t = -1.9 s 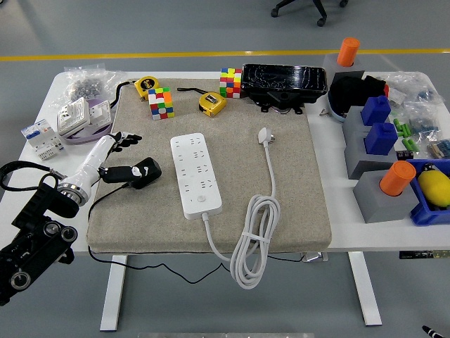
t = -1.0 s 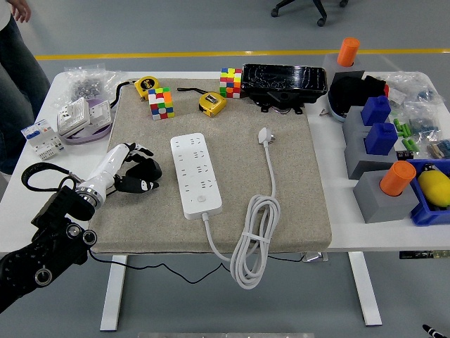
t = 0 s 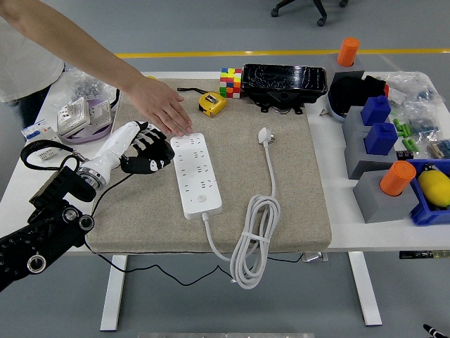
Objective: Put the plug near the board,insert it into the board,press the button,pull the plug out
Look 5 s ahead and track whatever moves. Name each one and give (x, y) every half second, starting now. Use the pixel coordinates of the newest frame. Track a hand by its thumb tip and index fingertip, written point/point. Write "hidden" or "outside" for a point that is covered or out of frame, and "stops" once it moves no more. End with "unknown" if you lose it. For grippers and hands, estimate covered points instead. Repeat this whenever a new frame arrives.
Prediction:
black power adapter plug: (157, 155) (166, 153) (176, 158) (176, 167) (172, 170) (169, 172) stops
left robot hand: (169, 162)/(166, 138) (178, 160)/(176, 136) (188, 165)/(187, 142) (188, 174)/(188, 152) (183, 176)/(183, 153) (180, 178)/(181, 156) (179, 179)/(179, 157) (178, 182)/(181, 156) (189, 170)/(180, 131) (173, 175)/(162, 147) (177, 182)/(169, 167)
human hand: (184, 99)/(192, 126) (192, 105)/(197, 132) stops

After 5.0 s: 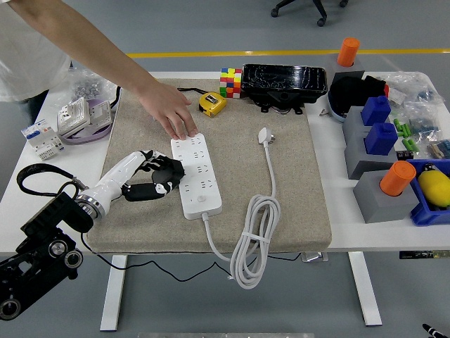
left robot hand: (177, 182)/(169, 167) (191, 180)/(179, 156) (204, 177)/(197, 157) (214, 175)/(208, 157) (214, 170)/(208, 153) (201, 160)/(197, 142) (188, 186)/(192, 161) (182, 208)/(193, 176) (187, 217)/(201, 187) (189, 219)/(203, 193) (189, 221)/(203, 196)

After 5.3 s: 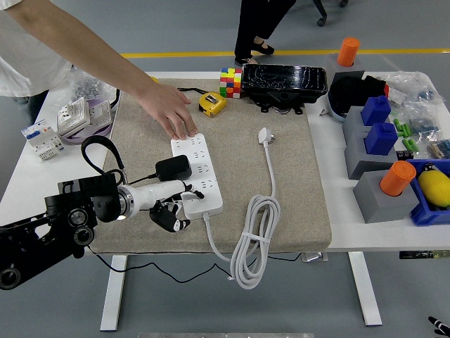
left robot hand: (190, 222)/(204, 197) (188, 219)/(202, 198) (196, 166)/(198, 148) (188, 132)/(182, 121) (186, 133)/(180, 124) (193, 177)/(198, 160) (192, 213)/(204, 186) (188, 224)/(202, 193) (189, 225)/(204, 197) (189, 223)/(203, 199) (198, 199)/(209, 180)

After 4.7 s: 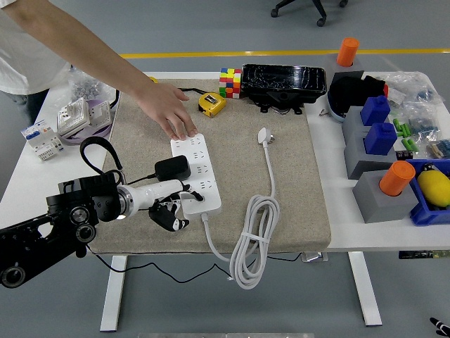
black power adapter plug: (172, 169) (172, 169) (173, 169) (173, 169) (173, 169) (175, 168) (177, 164) (163, 157) (144, 167) stops
left robot hand: (189, 222)/(202, 199) (204, 184)/(214, 167) (192, 163)/(190, 134) (200, 175)/(191, 137) (187, 185)/(181, 152) (184, 181)/(181, 155) (185, 176)/(181, 151) (172, 168)/(167, 144) (155, 177)/(148, 154) (154, 173)/(147, 144) (131, 130)/(115, 107)
human hand: (188, 99)/(197, 132) (188, 99)/(197, 132) (188, 100)/(198, 132) (188, 101)/(197, 132) (188, 101)/(197, 132) (188, 101)/(197, 132) (188, 100)/(197, 131) (187, 99)/(197, 129) (177, 81)/(182, 101) (129, 14)/(126, 19) outside

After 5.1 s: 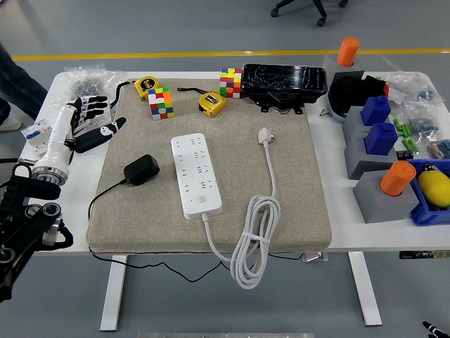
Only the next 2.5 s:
left robot hand: (125, 120)/(107, 99) (70, 99)/(58, 87) (48, 98)/(35, 88) (45, 101)/(32, 90) stops
right robot hand: (423, 323)/(429, 336) (418, 315)/(424, 328) (419, 313)/(425, 326) (419, 320)/(424, 333) (418, 321)/(424, 334) (420, 325)/(427, 337)

